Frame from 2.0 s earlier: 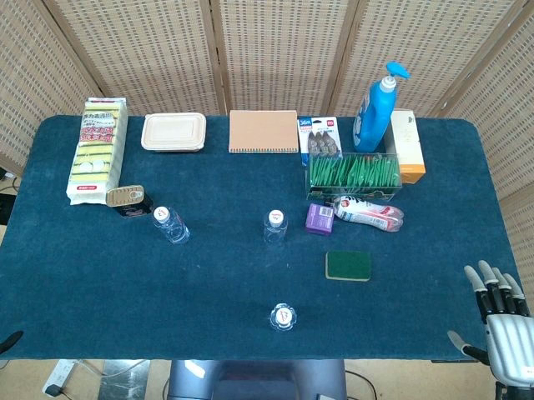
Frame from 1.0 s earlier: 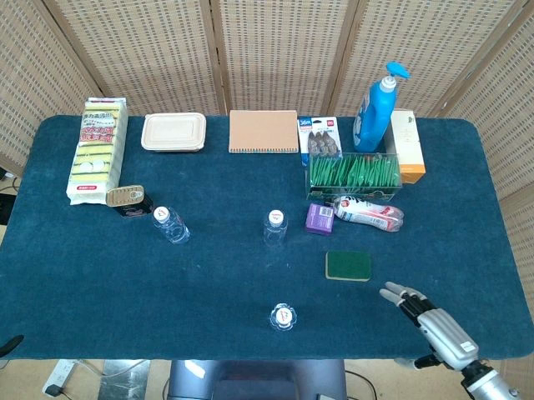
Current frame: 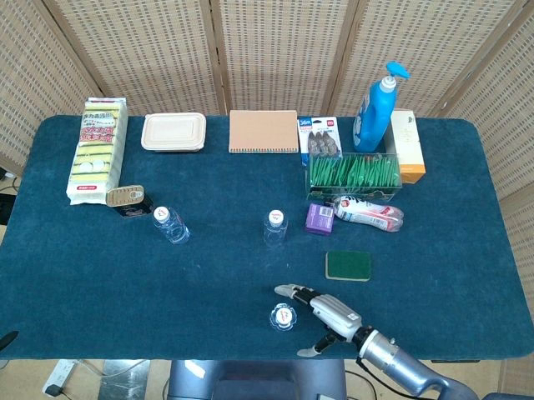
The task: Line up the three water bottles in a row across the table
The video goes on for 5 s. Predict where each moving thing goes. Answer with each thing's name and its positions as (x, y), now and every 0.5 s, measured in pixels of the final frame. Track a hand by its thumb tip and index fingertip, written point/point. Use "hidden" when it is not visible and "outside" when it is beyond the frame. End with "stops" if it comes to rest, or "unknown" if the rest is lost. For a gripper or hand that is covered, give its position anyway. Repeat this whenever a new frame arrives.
clear water bottle with white cap: (283, 317) (283, 318) (271, 305) (240, 287) (218, 268) (219, 254) stops
left robot hand: (17, 333)/(0, 273) (13, 332)/(0, 273) (17, 335)/(0, 274) (15, 335)/(0, 274) (12, 331)/(0, 272) (14, 332)/(0, 272) (14, 334)/(0, 273) (19, 337)/(0, 273) (23, 339)/(2, 272) (28, 338)/(8, 268) (29, 335)/(9, 265)
right robot hand: (299, 353)/(276, 290) (280, 336)/(265, 297) (266, 322)/(258, 293) (236, 304)/(228, 274) (214, 283)/(208, 253) (214, 270)/(206, 232) (220, 274)/(208, 223) (235, 266)/(221, 204) (266, 249)/(255, 182) (281, 252)/(274, 193) (280, 246)/(279, 190)

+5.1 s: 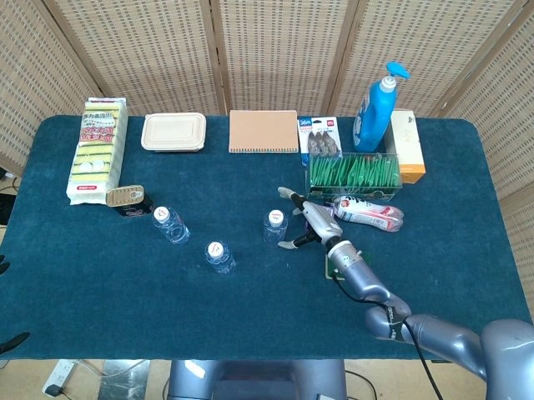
clear water bottle with white cap: (275, 227) (276, 230) (285, 239) (287, 258) (273, 262) (264, 262) (269, 256) stops
left robot hand: (29, 334)/(9, 264) (31, 335)/(12, 265) (30, 338)/(12, 268) (31, 342)/(13, 271) (27, 341)/(10, 270) (26, 341)/(8, 270) (25, 341)/(6, 270) (25, 339)/(5, 268) (32, 320)/(7, 249) (59, 277)/(33, 205) (122, 253)/(110, 190)
right robot hand: (279, 244)/(279, 189) (271, 243)/(272, 214) (278, 252)/(278, 224) (282, 272)/(279, 242) (270, 276)/(267, 247) (263, 277)/(260, 247) (268, 274)/(257, 231) (291, 283)/(279, 227) (359, 295)/(355, 229) (427, 330)/(437, 264) (432, 338)/(444, 271)

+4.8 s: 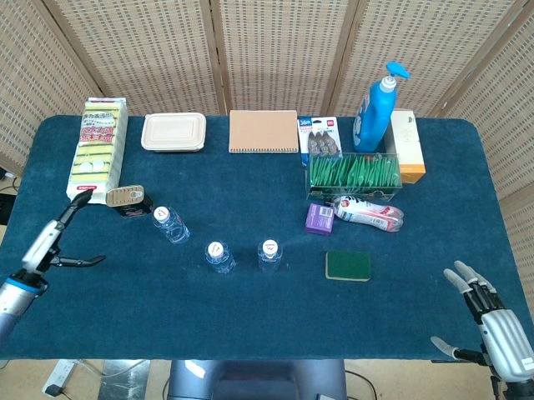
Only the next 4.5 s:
clear water bottle with white cap: (171, 225) (171, 225) (171, 225) (172, 226) (163, 238) (168, 255) (171, 260) stops
left robot hand: (105, 257)/(92, 191) (148, 248)/(139, 188) (170, 243)/(164, 190) (178, 236)/(178, 210) (170, 246)/(174, 226) (174, 265)/(179, 244) (178, 271)/(182, 249) (178, 272)/(182, 233) (175, 279)/(171, 223) (139, 278)/(142, 212)

